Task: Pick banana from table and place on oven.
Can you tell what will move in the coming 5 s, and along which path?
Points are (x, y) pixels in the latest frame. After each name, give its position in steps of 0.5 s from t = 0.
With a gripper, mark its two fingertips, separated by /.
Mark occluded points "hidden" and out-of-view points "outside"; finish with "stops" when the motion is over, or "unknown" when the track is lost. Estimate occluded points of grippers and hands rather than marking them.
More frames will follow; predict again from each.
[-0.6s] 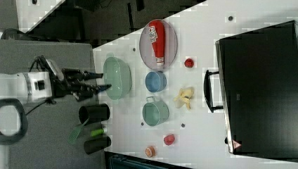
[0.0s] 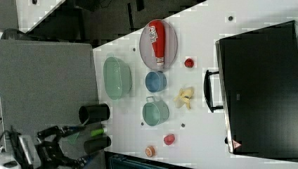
plush peeled banana: (185, 97) (185, 97) (185, 97) (185, 97) (185, 98) (178, 96) (166, 89) (136, 80) (142, 78) (193, 85) (243, 91)
black two-finger gripper: (84, 127)/(95, 157) (122, 104)/(133, 125) (150, 89)/(161, 105) (163, 90)/(174, 104) (174, 96)/(184, 107) (174, 97)/(182, 105) (161, 92)/(169, 98) (131, 84)/(140, 90) (136, 83)/(145, 89) (185, 88)/(193, 96) (234, 94)/(240, 103)

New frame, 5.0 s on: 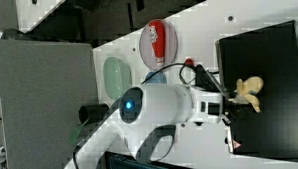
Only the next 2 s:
plush peeled banana: (247, 91) (245, 89) (243, 87) stops
black two-finger gripper: (237, 94)/(244, 104) (196, 87)/(207, 99) (155, 79)/(169, 94) (110, 81)/(124, 96) (68, 94)/(79, 106)

